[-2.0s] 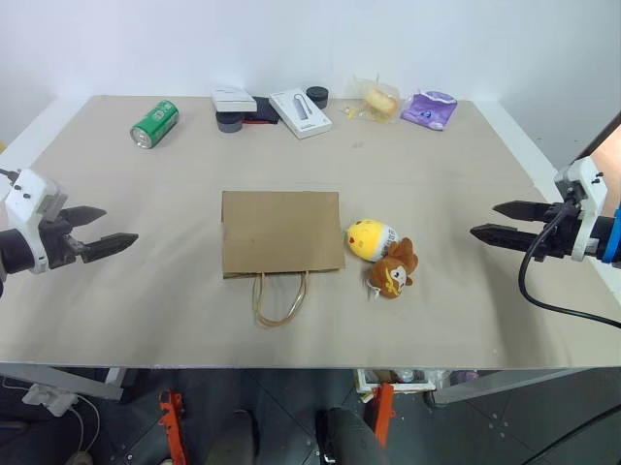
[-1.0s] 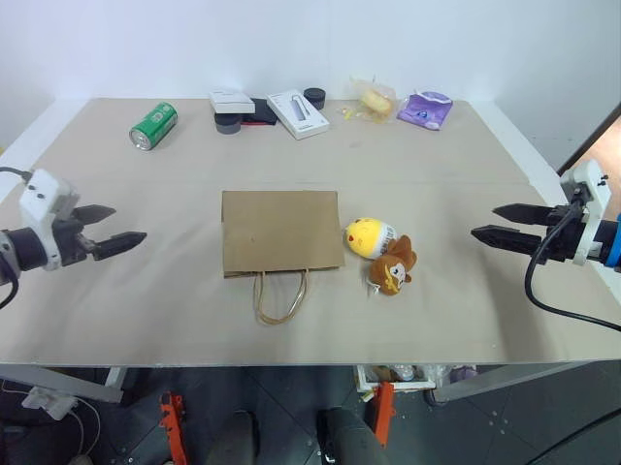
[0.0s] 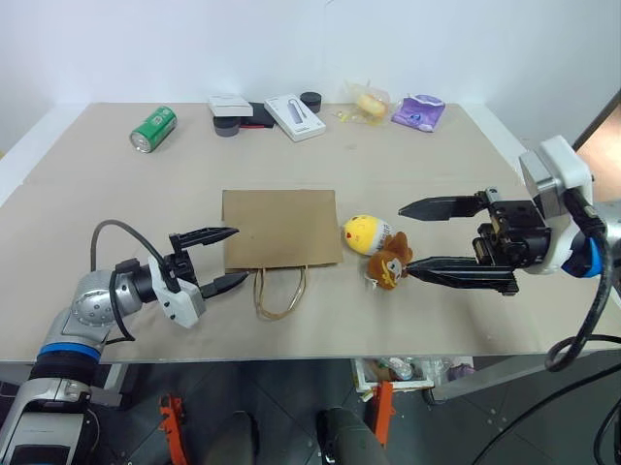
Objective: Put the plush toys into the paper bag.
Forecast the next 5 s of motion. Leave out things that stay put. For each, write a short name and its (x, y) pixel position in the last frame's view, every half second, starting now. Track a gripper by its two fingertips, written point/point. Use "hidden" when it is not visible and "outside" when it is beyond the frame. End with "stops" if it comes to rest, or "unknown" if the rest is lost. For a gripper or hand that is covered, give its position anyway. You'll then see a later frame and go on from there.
brown paper bag: (281, 232) (281, 232) (280, 231) (280, 231) (281, 231) (281, 231) (281, 230) (281, 227) (280, 223) (279, 220) (276, 215)
left gripper: (240, 231)/(249, 273) (248, 238)/(254, 280) (256, 245)/(258, 286) (258, 248)/(257, 291) (269, 250)/(268, 292) (285, 254)/(283, 294) (287, 269)/(286, 279) (281, 235)/(280, 239) (269, 190)/(271, 194) (258, 146)/(261, 149) (261, 149)/(265, 153)
right gripper: (398, 212)/(404, 267) (396, 208)/(401, 264) (393, 205)/(397, 261) (391, 204)/(394, 260) (391, 202)/(392, 258) (390, 201)/(390, 257) (389, 200)/(388, 255) (367, 209)/(364, 252) (332, 219)/(327, 245) (296, 229)/(291, 238) (316, 221)/(301, 234)

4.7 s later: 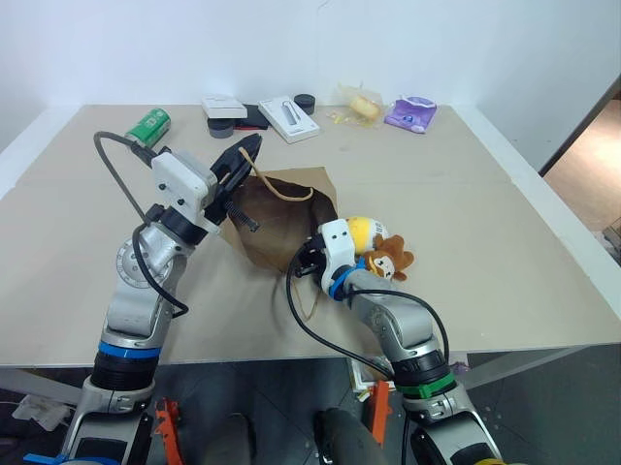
brown paper bag: (278, 218) (274, 214) (273, 210) (274, 209) (273, 208) (273, 205) (276, 205) (277, 206) (274, 202) (267, 196) (258, 201)
brown monkey plush toy: (386, 261) (384, 261) (383, 262) (384, 264) (346, 240) (299, 219) (285, 213) (276, 219) (266, 221) (258, 215) (256, 217)
yellow and white plush toy: (363, 235) (363, 235) (363, 235) (363, 235) (363, 235) hidden (362, 235) (360, 237) (358, 239) (348, 223) (321, 186)
left gripper: (258, 134)/(262, 138) (263, 160)/(266, 164) (264, 170)/(268, 174) (262, 164)/(266, 168) (261, 163)/(265, 166) (259, 155)/(263, 159) (260, 154)/(264, 158) (258, 153)/(262, 156) (247, 138)/(251, 141) (235, 124)/(240, 127) (232, 123)/(237, 126)
right gripper: (289, 231)/(283, 236) (334, 214)/(312, 233) (374, 224)/(351, 244) (390, 247)/(383, 256) (357, 221)/(352, 226) (311, 203)/(307, 208) (295, 202)/(291, 207) (289, 192)/(279, 197) (325, 210)/(313, 217) (357, 216)/(349, 224) (336, 175)/(327, 183)

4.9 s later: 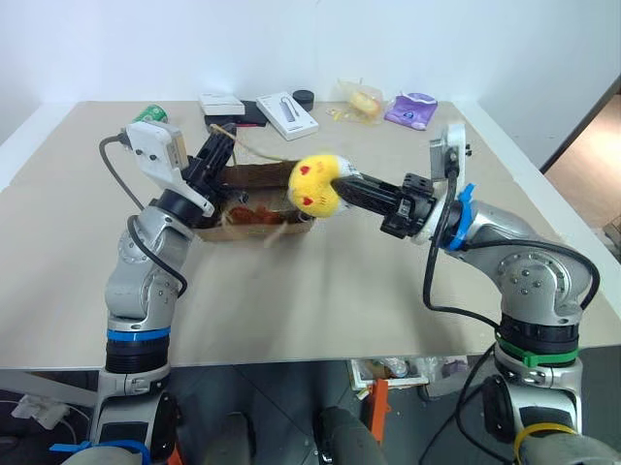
brown paper bag: (257, 201) (263, 201) (269, 201) (272, 202) (278, 207) (288, 214) (285, 213) stops
brown monkey plush toy: (255, 217) (259, 218) (262, 219) (263, 219) (270, 225) (280, 234) (278, 230) stops
yellow and white plush toy: (324, 185) (307, 191) (291, 197) (291, 201) (295, 196) (304, 188) (297, 193) stops
left gripper: (232, 123)/(237, 126) (234, 124)/(239, 127) (236, 126)/(241, 129) (240, 127)/(245, 130) (239, 130)/(244, 133) (236, 132)/(241, 135) (244, 143)/(248, 146) (229, 180)/(262, 192) (236, 222)/(263, 248) (245, 219)/(276, 246) (254, 213)/(283, 235)
right gripper: (340, 175)/(331, 183) (322, 176)/(312, 183) (303, 176)/(293, 182) (337, 169)/(310, 204) (336, 163)/(321, 197) (321, 128)/(316, 136) (325, 153)/(315, 173) (335, 169)/(311, 207) (302, 225)/(292, 239) (270, 224)/(266, 229) (267, 218)/(263, 223)

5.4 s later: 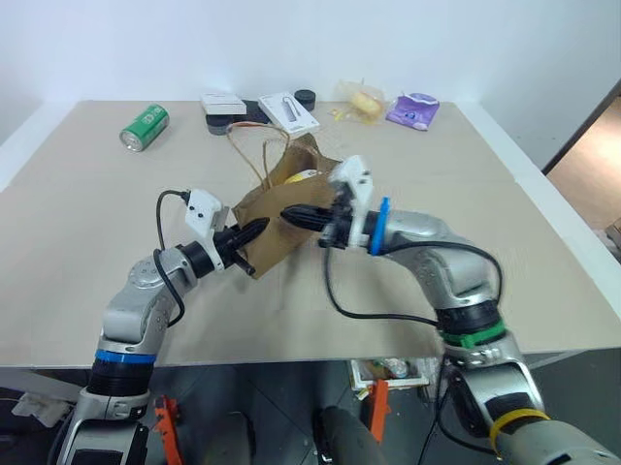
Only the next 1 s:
brown paper bag: (288, 206) (305, 238) (303, 265)
brown monkey plush toy: (280, 224) (294, 256) (294, 282)
yellow and white plush toy: (303, 189) (329, 222) (326, 255)
left gripper: (264, 214)/(270, 219) (265, 244)/(269, 248) (265, 287)/(269, 290)
right gripper: (283, 209)/(279, 214) (426, 124)/(430, 163) (409, 163)/(418, 201)

